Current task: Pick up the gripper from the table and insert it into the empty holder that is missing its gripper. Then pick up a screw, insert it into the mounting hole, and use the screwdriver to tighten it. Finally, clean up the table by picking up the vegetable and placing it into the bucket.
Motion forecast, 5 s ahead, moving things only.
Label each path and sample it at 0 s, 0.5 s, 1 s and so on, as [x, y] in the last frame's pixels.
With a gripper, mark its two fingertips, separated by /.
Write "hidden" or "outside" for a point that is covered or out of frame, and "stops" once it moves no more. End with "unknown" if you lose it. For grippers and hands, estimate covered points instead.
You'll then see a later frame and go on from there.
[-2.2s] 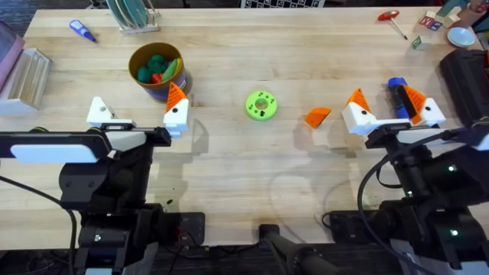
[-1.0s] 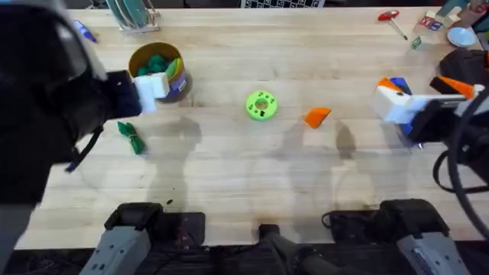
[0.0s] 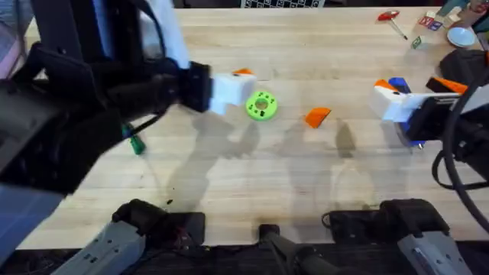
left gripper: [200, 56]/[251, 70] [200, 64]/[259, 88] [201, 72]/[268, 105] [199, 84]/[269, 122] [197, 99]/[262, 134] stops
right gripper: [377, 82]/[429, 80] [377, 82]/[429, 80] [377, 82]/[429, 80] [377, 82]/[429, 80] [377, 82]/[429, 80] [377, 82]/[429, 80] [377, 82]/[429, 80] [363, 92]/[413, 89] [331, 113]/[376, 105] [308, 122]/[347, 110] [310, 123]/[337, 110]

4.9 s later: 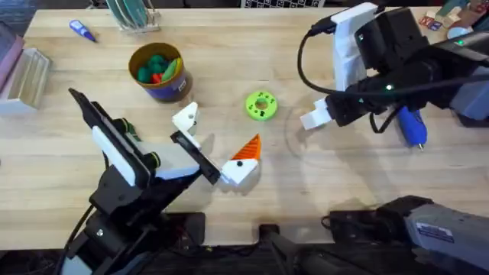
orange gripper fingertip: hidden [317, 117] [333, 100] [336, 85] [294, 103] [275, 106] [260, 114] [246, 121] [233, 126] [231, 123] [226, 121]
left gripper: [196, 102]/[259, 134] [196, 102]/[259, 134] [196, 102]/[259, 134] [196, 102]/[259, 134] [196, 102]/[260, 135] [200, 104]/[262, 137] [206, 106]/[266, 145] [212, 109]/[269, 152] [216, 111]/[272, 158] [216, 110]/[272, 157] [213, 109]/[271, 154]
right gripper: [309, 123]/[340, 108] [314, 121]/[329, 114] [331, 101]/[337, 98] [333, 86]/[337, 83] [289, 108]/[292, 106] [269, 112]/[271, 115] [257, 119]/[259, 122] [244, 126]/[247, 130] [234, 132]/[237, 135] [230, 129]/[234, 132] [224, 126]/[227, 130]

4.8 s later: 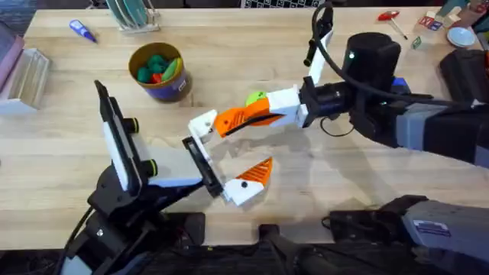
orange gripper fingertip: [229, 121] [220, 120] [211, 118] [215, 121] [220, 123] stops
left gripper: [215, 110]/[272, 157] [210, 108]/[269, 150] [206, 105]/[266, 144] [220, 109]/[268, 149] [235, 112]/[271, 154] [244, 115]/[272, 157] stops
right gripper: [228, 127]/[231, 131] [217, 124]/[220, 129] [205, 121]/[209, 127] [207, 117]/[214, 127] [209, 112]/[218, 128] [213, 111]/[222, 128] [218, 115]/[224, 127] [223, 119]/[226, 126] [223, 120]/[226, 125] [219, 117]/[222, 122] [220, 111]/[224, 118]

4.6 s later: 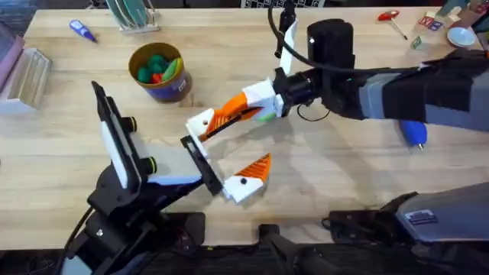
right gripper: [219, 116]/[222, 121] [220, 109]/[225, 117] [221, 103]/[229, 113] [222, 96]/[232, 108] [240, 91]/[261, 94] [258, 85]/[290, 79] [258, 105]/[280, 99] [258, 116]/[271, 109] [258, 116]/[269, 110] [259, 115]/[265, 111] [262, 115]/[266, 112]

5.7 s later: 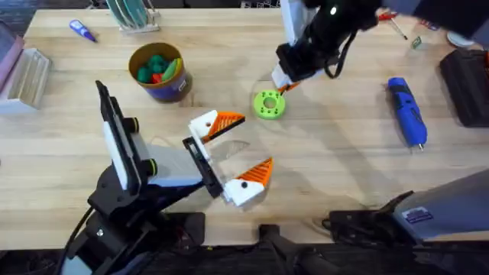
small black screw: [281, 93] hidden hidden hidden [209, 125] [208, 125] [208, 125] hidden hidden hidden hidden
right gripper: [279, 92]/[283, 92] [248, 101]/[253, 100] [217, 109]/[222, 107] [209, 120]/[213, 118] [207, 124]/[212, 122] [207, 125]/[211, 122] [206, 125]/[211, 122] [207, 125]/[212, 122] [207, 125]/[212, 123] [206, 125]/[211, 123] [198, 130]/[224, 119]

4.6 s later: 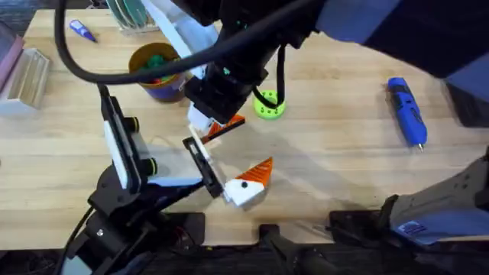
orange gripper fingertip: [222, 125] [222, 125] [222, 125] [222, 125] [222, 125] [226, 129] [232, 137] [236, 141] stops
small black screw: hidden hidden [208, 124] [208, 124] [208, 124] [211, 129] [217, 138] [220, 144] stops
left gripper: [244, 118]/[272, 157] [244, 117]/[272, 157] [244, 117]/[272, 157] [244, 117]/[272, 157] [244, 117]/[272, 157] [248, 122]/[268, 152] [253, 130]/[262, 143] [257, 135]/[258, 137] stops
right gripper: [206, 125]/[211, 123] [196, 131]/[227, 118] [231, 105]/[264, 83] [265, 129]/[292, 108] [300, 152]/[320, 133] [315, 166]/[331, 145] [317, 173]/[330, 147] [319, 165]/[337, 143] [335, 115]/[368, 110] [381, 79]/[425, 79] [387, 85]/[429, 82]

